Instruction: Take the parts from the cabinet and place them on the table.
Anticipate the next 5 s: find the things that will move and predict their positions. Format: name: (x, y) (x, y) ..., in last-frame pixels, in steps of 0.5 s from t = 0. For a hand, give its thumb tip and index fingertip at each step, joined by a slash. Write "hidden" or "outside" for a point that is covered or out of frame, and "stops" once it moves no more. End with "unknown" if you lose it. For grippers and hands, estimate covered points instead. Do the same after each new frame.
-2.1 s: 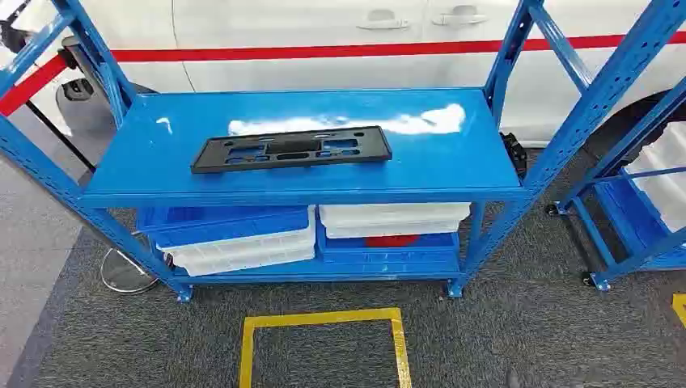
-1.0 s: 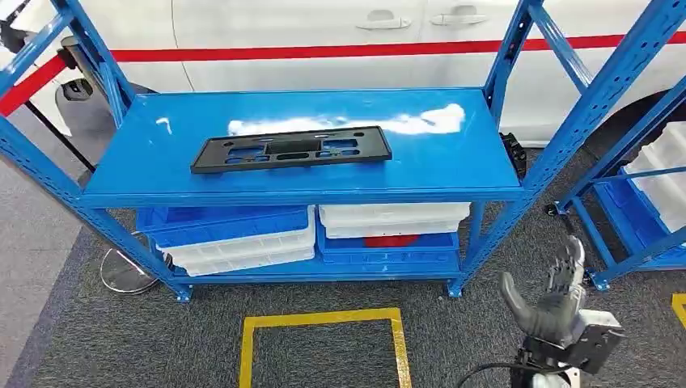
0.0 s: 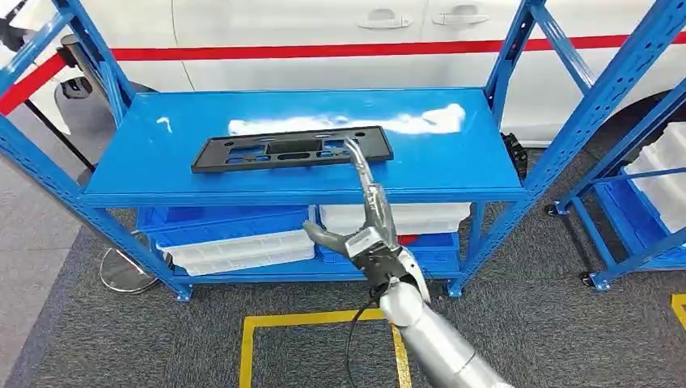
black license plate holder: (293, 149) (293, 149) (295, 149) (287, 155) (301, 162) (303, 168) (309, 176) (321, 180) stops
right robot hand: (305, 224)/(348, 139) (266, 215)/(282, 133) (270, 216)/(269, 145) (280, 230)/(283, 164) (280, 234)/(284, 170) (287, 231)/(294, 167) (291, 228)/(299, 165) (298, 224)/(305, 162) (311, 216)/(315, 156) (322, 211)/(322, 155) (323, 213)/(322, 170)

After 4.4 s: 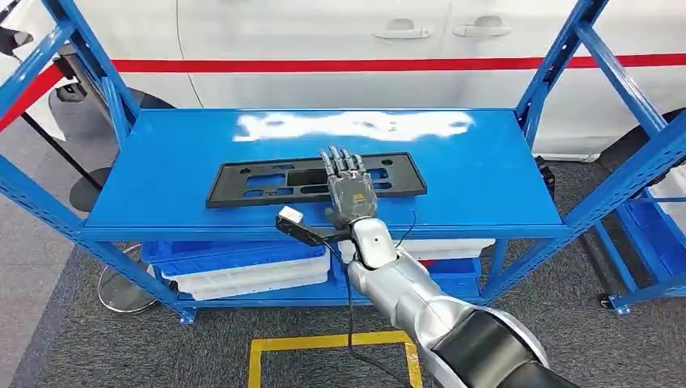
black license plate holder: (316, 179) (319, 181) (321, 183) (324, 185) (304, 185) (302, 184) (302, 184) (293, 189) (261, 144) (381, 103) (532, 125)
right robot hand: (322, 210)/(323, 152) (323, 213)/(322, 167) (324, 215)/(321, 182) (325, 218)/(320, 197) (311, 226)/(301, 178) (314, 227)/(302, 173) (329, 216)/(321, 182) (329, 211)/(321, 188) (321, 189)/(313, 170) (393, 180)/(400, 171) (480, 219)/(501, 215)

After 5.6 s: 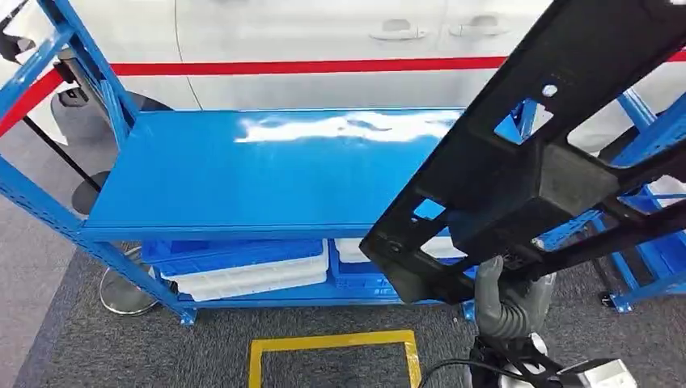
black license plate holder: (557, 161) (559, 167) (570, 184) (600, 197) (623, 218) (639, 230) (642, 228) (626, 214) (603, 199) (587, 195) (575, 199)
right robot hand: (496, 258)/(524, 247) (499, 263)/(528, 252) (516, 274)/(542, 261) (558, 280)/(583, 270) (586, 295)/(614, 283) (605, 304)/(634, 291) (612, 304)/(639, 289) (594, 294)/(618, 279) (569, 280)/(591, 266) (558, 273)/(580, 259) (551, 276)/(572, 261)

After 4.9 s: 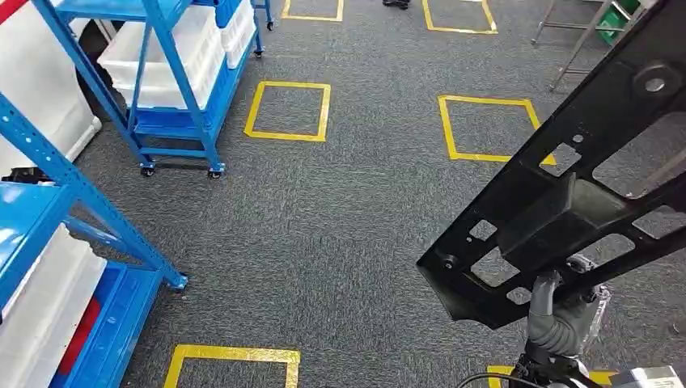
black license plate holder: (575, 197) (576, 207) (566, 208) (562, 205) (560, 200) (564, 193) (553, 192) (544, 192) (539, 192) (539, 192) (527, 178)
right robot hand: (550, 274)/(571, 259) (553, 282)/(575, 267) (549, 286)/(568, 271) (546, 283)/(565, 269) (543, 278)/(561, 264) (545, 270)/(564, 257) (538, 268)/(555, 254) (531, 266)/(547, 252) (528, 267)/(544, 252) (531, 265)/(547, 251) (522, 254)/(531, 237)

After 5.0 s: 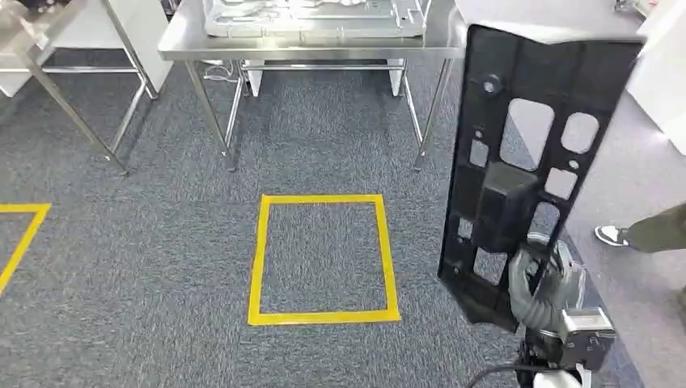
black license plate holder: (527, 178) (484, 146) (426, 122) (381, 110) (341, 100) (324, 84) (334, 72) (353, 66) (360, 70) (368, 114) (343, 105)
right robot hand: (522, 254)/(531, 237) (510, 208)/(514, 193) (487, 167)/(490, 150) (451, 141)/(453, 123) (413, 119)/(414, 100) (396, 94)/(397, 73) (408, 79)/(409, 58) (422, 68)/(423, 49) (421, 73)/(423, 53) (410, 113)/(411, 92) (383, 100)/(381, 78)

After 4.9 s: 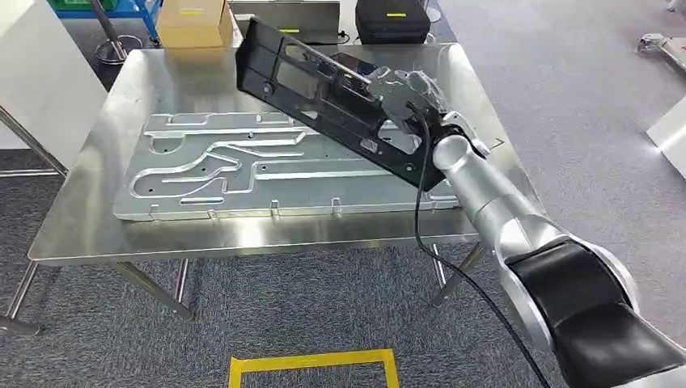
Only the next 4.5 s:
black license plate holder: (343, 103) (343, 111) (338, 118) (304, 141) (270, 164) (251, 164) (243, 162) (242, 164) (242, 168) (239, 169)
right robot hand: (383, 100)/(381, 78) (385, 103)/(383, 79) (374, 101)/(371, 77) (338, 120)/(335, 96) (301, 140)/(300, 115) (287, 139)/(285, 115) (281, 138)/(280, 113) (278, 138)/(277, 114) (277, 141)/(274, 117) (273, 143)/(272, 118)

